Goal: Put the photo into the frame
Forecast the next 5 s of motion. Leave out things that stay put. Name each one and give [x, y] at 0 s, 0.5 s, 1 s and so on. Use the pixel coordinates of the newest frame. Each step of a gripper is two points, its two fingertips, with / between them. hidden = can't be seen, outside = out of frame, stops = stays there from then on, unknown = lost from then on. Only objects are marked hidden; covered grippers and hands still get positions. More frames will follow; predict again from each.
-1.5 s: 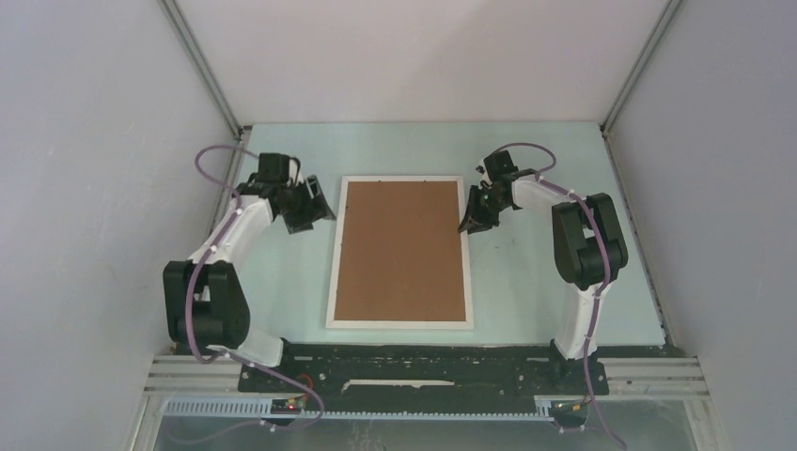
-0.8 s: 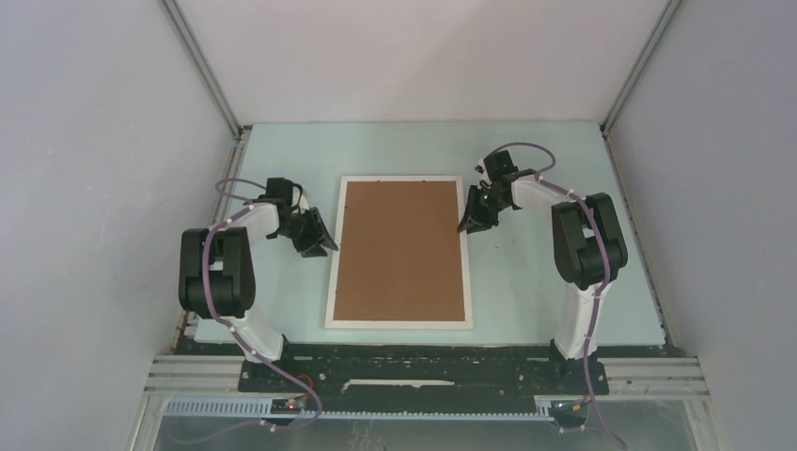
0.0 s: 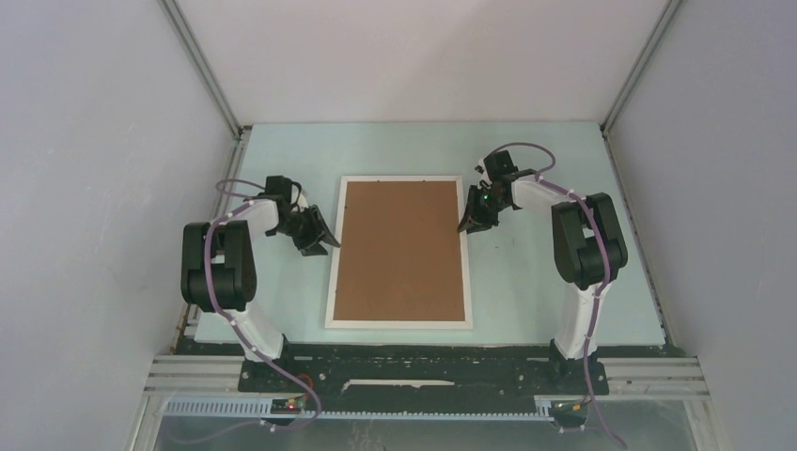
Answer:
white picture frame with brown backing: [401, 247] [400, 246] [400, 244] [400, 244] [400, 244] [401, 243] [403, 242] [412, 232] [419, 220] stops
robot's left gripper: [326, 252]/[337, 245] [327, 252]/[337, 244] [327, 247]/[340, 241] [338, 242]/[352, 240] [336, 240]/[357, 239] [317, 255]/[336, 248] [325, 281]/[344, 271] [348, 256]/[358, 249] [346, 238]/[365, 227] [335, 258]/[348, 252] [337, 261]/[348, 256]
robot's right gripper: [460, 230]/[464, 232] [460, 230]/[464, 231] [460, 230]/[465, 231] [460, 230]/[465, 231] [461, 230]/[465, 231] [463, 228]/[467, 230] [466, 224]/[470, 226] [472, 215]/[476, 217] [475, 211]/[486, 216] [474, 226]/[483, 231] [475, 226]/[480, 228]

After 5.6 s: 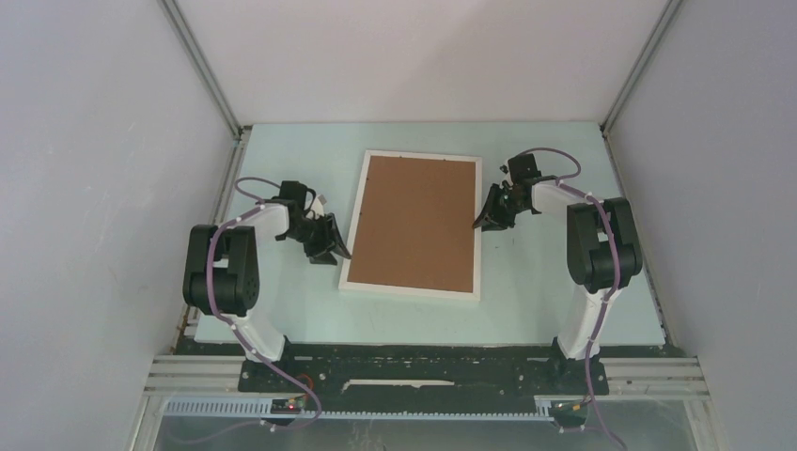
robot's left gripper: [337, 263]/[349, 256] [335, 260]/[348, 253] [338, 259]/[351, 254] [347, 256]/[357, 254] [334, 247]/[356, 243] [343, 299]/[360, 275] [357, 284]/[371, 264] [359, 279]/[372, 264] [359, 279]/[373, 262] [317, 224]/[340, 203] [357, 249]/[372, 240]
robot's right gripper: [475, 226]/[480, 228] [475, 226]/[479, 228] [475, 225]/[479, 227] [475, 223]/[480, 225] [473, 225]/[477, 227] [475, 228]/[478, 231] [469, 238]/[469, 238] [458, 223]/[475, 230] [464, 243]/[472, 245] [488, 245]/[490, 245] [498, 183]/[512, 190]

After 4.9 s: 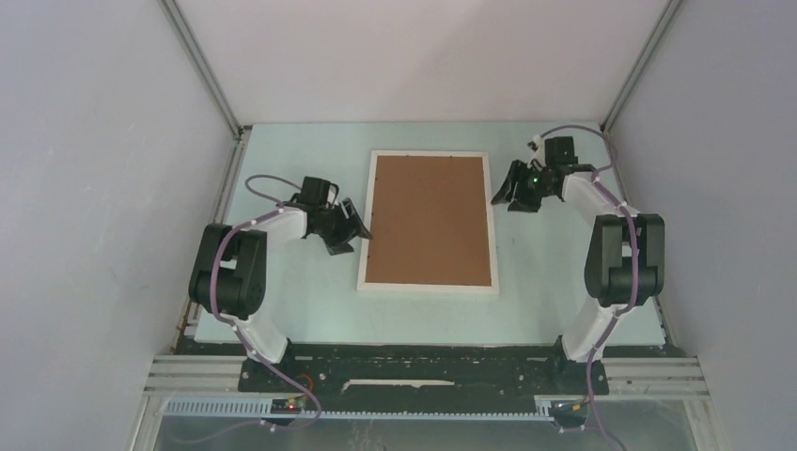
robot's left gripper: [352, 249]/[370, 236] [365, 246]/[372, 242] [368, 254]/[373, 252] [368, 254]/[373, 252] [368, 255]/[373, 253] [368, 257]/[373, 255] [368, 257]/[373, 255] [367, 258]/[372, 256] [364, 249]/[369, 247] [354, 236]/[359, 235] [359, 176]/[381, 172]
robot's right gripper: [495, 202]/[509, 208] [490, 185]/[500, 191] [489, 176]/[498, 183] [486, 173]/[491, 177] [482, 171]/[487, 175] [480, 172]/[485, 175] [480, 172]/[485, 174] [479, 172]/[482, 173] [483, 188]/[489, 190] [487, 211]/[487, 211] [458, 259]/[474, 268]

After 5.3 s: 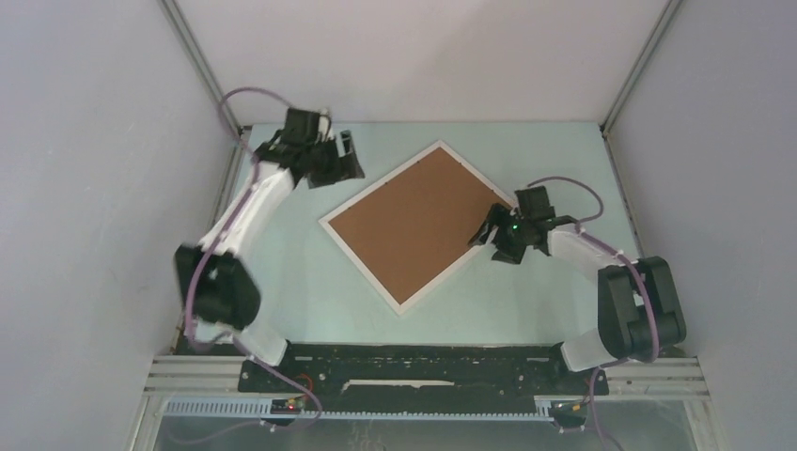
white picture frame with brown backing: [421, 217] [421, 217] [417, 222] [414, 228] [410, 229] [409, 229] [407, 229] [407, 229] [407, 225] stops
robot's left gripper: [335, 182]/[362, 175] [334, 279]/[358, 259] [349, 253]/[371, 234] [327, 243]/[350, 226] [317, 233]/[333, 219] [314, 230]/[322, 219] [317, 231]/[323, 223] [317, 230]/[324, 221] [316, 223]/[327, 215] [323, 215]/[336, 211] [328, 223]/[346, 218]
robot's right gripper: [472, 243]/[493, 256] [494, 170]/[516, 182] [504, 209]/[515, 215] [494, 242]/[503, 247] [493, 244]/[499, 247] stops

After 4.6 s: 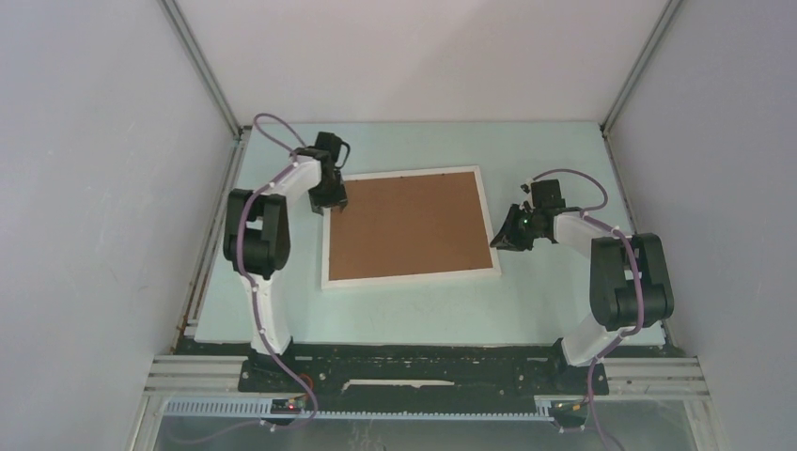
white picture frame with brown backing: [407, 223] [406, 222] [405, 222] [405, 222] [405, 222] [405, 222] [405, 222] [405, 222] [408, 219] [414, 214] [420, 209]
robot's left gripper: [327, 214]/[341, 211] [325, 223]/[343, 216] [319, 221]/[333, 214] [314, 214]/[326, 205] [316, 214]/[326, 205] [317, 217]/[328, 209] [315, 220]/[332, 207] [309, 248]/[331, 234] [330, 235]/[345, 225] [322, 227]/[342, 216] [322, 237]/[334, 228]

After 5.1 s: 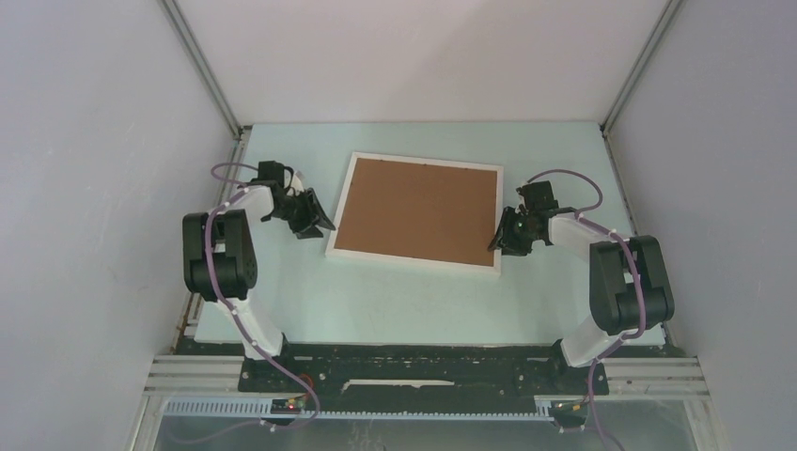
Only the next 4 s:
robot's left gripper: [323, 235]/[334, 228] [327, 235]/[337, 228] [327, 236]/[337, 228] [326, 233]/[338, 227] [334, 230]/[345, 226] [331, 228]/[349, 223] [324, 225]/[336, 220] [329, 226]/[338, 222] [334, 201]/[342, 197]
robot's right gripper: [490, 248]/[500, 252] [490, 248]/[499, 252] [490, 249]/[499, 252] [490, 249]/[498, 252] [490, 249]/[499, 251] [489, 249]/[498, 252] [487, 250]/[495, 252] [487, 251]/[493, 252] [466, 279]/[474, 280]

